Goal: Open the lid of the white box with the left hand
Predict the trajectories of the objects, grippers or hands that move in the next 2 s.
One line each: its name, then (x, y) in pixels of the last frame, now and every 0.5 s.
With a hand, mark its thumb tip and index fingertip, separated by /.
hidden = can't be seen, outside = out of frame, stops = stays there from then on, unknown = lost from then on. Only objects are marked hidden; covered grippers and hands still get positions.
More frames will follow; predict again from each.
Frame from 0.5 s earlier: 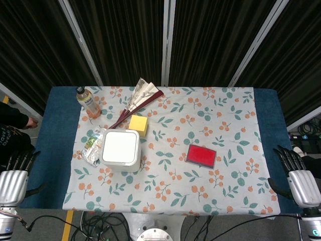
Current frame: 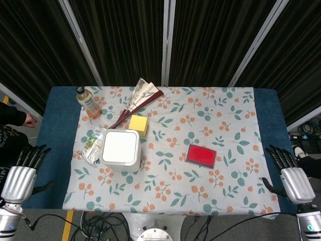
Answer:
white box lid: (120, 147) (120, 147) (123, 145) (120, 138) (120, 131)
left robot hand: (54, 181)/(51, 149) (95, 177)/(110, 155) (105, 177)/(121, 157) (78, 174)/(85, 148) (50, 174)/(48, 144)
human hand: (36, 121)/(36, 127) (38, 122)/(36, 128) (34, 127)/(32, 134) stops

